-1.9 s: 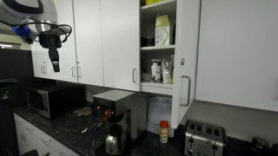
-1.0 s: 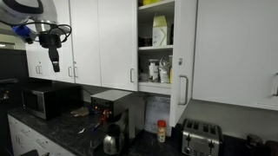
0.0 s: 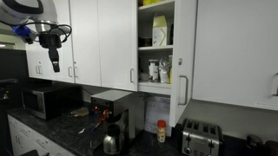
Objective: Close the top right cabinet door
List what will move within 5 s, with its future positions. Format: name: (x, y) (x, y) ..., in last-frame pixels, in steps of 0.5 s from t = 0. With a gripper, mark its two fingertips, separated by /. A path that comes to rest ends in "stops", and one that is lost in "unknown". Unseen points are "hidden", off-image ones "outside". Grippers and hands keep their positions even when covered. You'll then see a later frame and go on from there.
gripper: (58, 71)/(57, 72) (58, 71)/(57, 72) (58, 71)/(57, 72) (61, 70)/(60, 72) (75, 67)/(75, 69) (84, 64)/(85, 67) (91, 61)/(91, 65) (93, 58)/(93, 63) (93, 58)/(93, 63) (93, 58)/(93, 63) (98, 53)/(98, 59)

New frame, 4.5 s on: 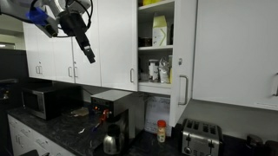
white cabinet door: (183, 55) (183, 55) (183, 55) (183, 55) (183, 55) (183, 55) (183, 55) (183, 55) (183, 55) (181, 55) (176, 54)
gripper: (93, 58)/(93, 63) (99, 52)/(99, 58) (116, 37)/(114, 45) (133, 37)/(128, 46) (149, 43)/(141, 50) (161, 47)/(151, 52) (170, 49)/(157, 53) (176, 49)/(162, 53) (182, 49)/(166, 53) (179, 50)/(164, 54) (175, 47)/(160, 50)

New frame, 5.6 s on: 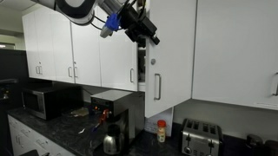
white cabinet door: (171, 53) (167, 52) (164, 52) (163, 51) (162, 50) (161, 50) (161, 50) (161, 50) stops
gripper: (159, 44)/(146, 48) (148, 45)/(136, 48) (142, 47)/(130, 50) (138, 49)/(126, 51) (133, 52)/(122, 53) (131, 54)/(120, 55) (129, 55)/(118, 57) (134, 57)/(123, 60) (135, 59)/(125, 62) (134, 56)/(123, 60) (135, 57)/(125, 60)

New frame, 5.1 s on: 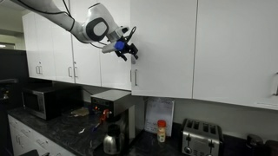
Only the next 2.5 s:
gripper: (137, 59)/(127, 61) (140, 62)/(130, 63) (140, 61)/(130, 63) (137, 57)/(126, 59) (127, 53)/(115, 56) (112, 54)/(101, 57)

